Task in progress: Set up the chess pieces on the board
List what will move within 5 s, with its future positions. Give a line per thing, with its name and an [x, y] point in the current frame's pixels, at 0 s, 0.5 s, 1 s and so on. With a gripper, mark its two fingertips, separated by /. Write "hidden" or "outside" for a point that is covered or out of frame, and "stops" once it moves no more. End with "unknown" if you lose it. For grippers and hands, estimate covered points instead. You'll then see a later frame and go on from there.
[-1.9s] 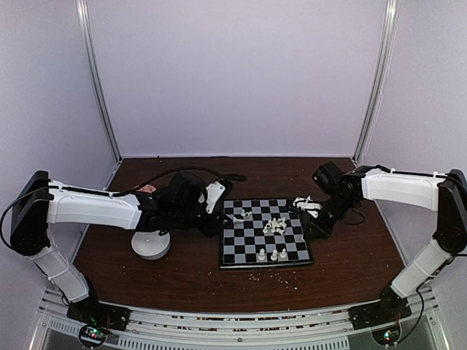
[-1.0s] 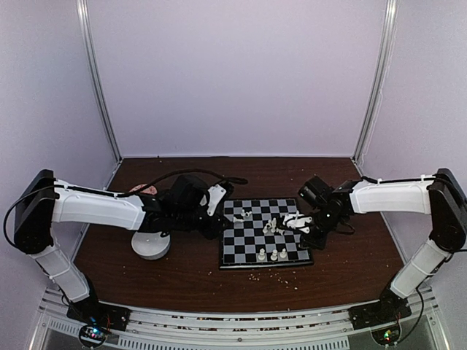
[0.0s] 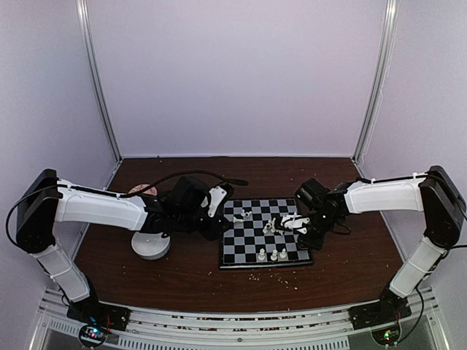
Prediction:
white bishop: [238, 220] [238, 220] [238, 220] [238, 220] [238, 220] [238, 220] [238, 220] [241, 213] [249, 198] [256, 192] [260, 192]
robot's left gripper: [222, 219]/[231, 226] [222, 209]/[233, 216] [234, 212]/[239, 220] [231, 216]/[235, 226] [234, 213]/[237, 222] [235, 219]/[236, 225] [236, 220]/[237, 224] [235, 210]/[237, 213] [247, 202]/[250, 204] [255, 194]/[258, 196] [258, 195]/[261, 197]
robot's right gripper: [300, 248]/[302, 243] [299, 238]/[303, 228] [308, 226]/[313, 217] [309, 225]/[314, 217] [308, 227]/[313, 219] [307, 230]/[312, 221] [307, 231]/[311, 223] [296, 196]/[303, 190] [277, 185]/[282, 188] [261, 189]/[264, 195] [258, 187]/[259, 192]

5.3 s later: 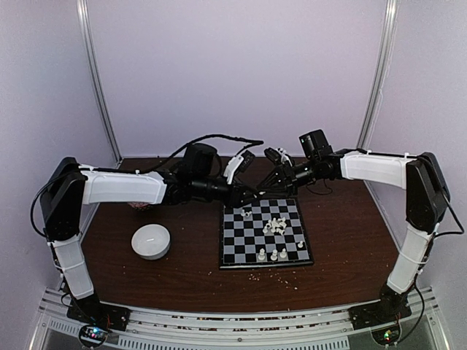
white bishop: [260, 193] [258, 195] [265, 198] [258, 221] [248, 245] [248, 254] stops
robot's left gripper: [258, 195]/[261, 198] [258, 195]/[260, 198] [243, 200]/[250, 206] [204, 192]/[213, 195] [201, 190]/[210, 193] [200, 190]/[210, 192] [200, 192]/[210, 194] [201, 193]/[211, 195] [202, 195]/[212, 197] [212, 181]/[222, 185] [236, 189]/[244, 193]
robot's right gripper: [258, 189]/[259, 193] [259, 192]/[259, 193] [265, 194]/[266, 194] [256, 222]/[257, 221] [246, 246]/[246, 244] [246, 254]/[246, 252] [247, 255]/[248, 253] [248, 258]/[248, 255] [247, 260]/[248, 251] [265, 206]/[269, 195] [298, 222]/[302, 214]

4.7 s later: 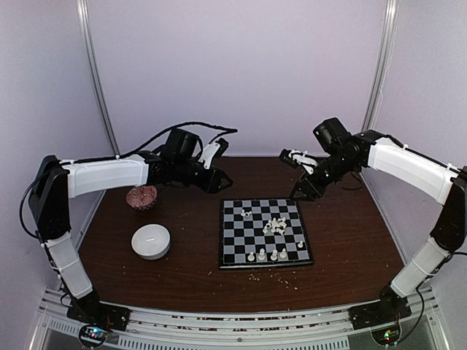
white pawn: [243, 213] [243, 213] [243, 213] [243, 213] [243, 213] [243, 213] [243, 213] [240, 214] [237, 215] [234, 218] [232, 238]
robot's left gripper: [224, 180]/[232, 184] [236, 199]/[242, 202] [244, 207]/[249, 210] [242, 207]/[247, 210] [241, 210]/[245, 213] [242, 208]/[246, 210] [243, 209]/[245, 211] [242, 210]/[246, 212] [243, 211]/[245, 212] [234, 215]/[235, 215] [235, 239]/[236, 240]
robot's right gripper: [290, 199]/[296, 190] [291, 217]/[295, 210] [288, 219]/[292, 212] stops

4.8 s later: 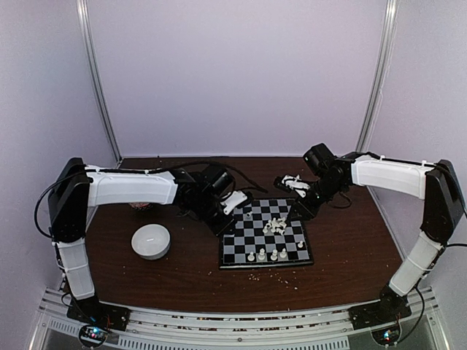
white pawn: [231, 234] [232, 244] [230, 247] stops
white pawn: [265, 230] [265, 230] [265, 230] [265, 230] [265, 230] [265, 230] [265, 230] [265, 230] [265, 230] [265, 230] [256, 235]
robot's left gripper: [232, 231]/[233, 232] [234, 241]/[235, 243] [231, 245]/[232, 246] [231, 245]/[232, 246] [230, 245]/[231, 247] [227, 237]/[232, 245] [214, 189]/[225, 194] stops
robot's right gripper: [288, 220]/[292, 213] [288, 220]/[292, 213] [288, 220]/[292, 213] [288, 220]/[292, 213] [288, 220]/[292, 213] [289, 220]/[293, 213] [283, 217]/[287, 208] [268, 230]/[271, 222] [265, 228]/[268, 222] [265, 231]/[267, 227] [264, 230]/[265, 228]

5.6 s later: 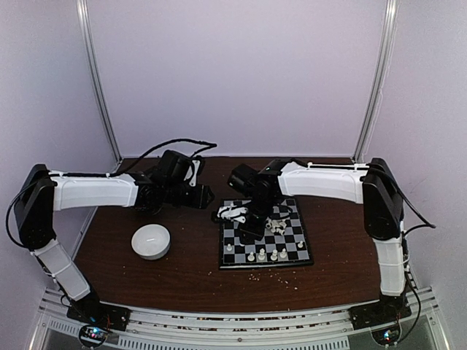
white pawn: [274, 230] [274, 230] [274, 230] [274, 230] [274, 230] [274, 230] [274, 230] [274, 230] [273, 230] [263, 236] [250, 243]
robot's left gripper: [201, 195]/[213, 197] [190, 194]/[202, 194] [189, 195]/[202, 195] [189, 195]/[202, 195] [189, 195]/[202, 195] [190, 191]/[203, 192] stops
robot's right gripper: [244, 242]/[244, 240] [240, 244]/[241, 242] [241, 247]/[242, 245] [241, 249]/[241, 247] [241, 250]/[242, 243] [262, 215]/[265, 207] [273, 226]/[276, 219] [273, 232]/[276, 227] [273, 232]/[274, 230] [258, 234]/[259, 232] [251, 244]/[252, 242]

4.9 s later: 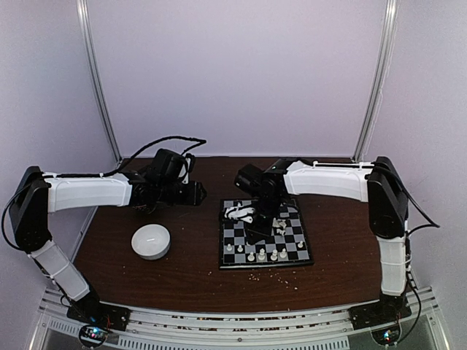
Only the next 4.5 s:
white pawn: [274, 221] [274, 221] [274, 221] [274, 221] [274, 221] [274, 221] [274, 221] [273, 218] [266, 215] [260, 236]
robot's right gripper: [251, 243]/[251, 241] [252, 248]/[253, 245] [252, 250]/[253, 245] [260, 221]/[262, 214] [277, 214]/[280, 209] [275, 220]/[278, 215] [274, 221]/[276, 218] [273, 217]/[274, 215] [266, 215]/[267, 213] [261, 236]/[262, 234]

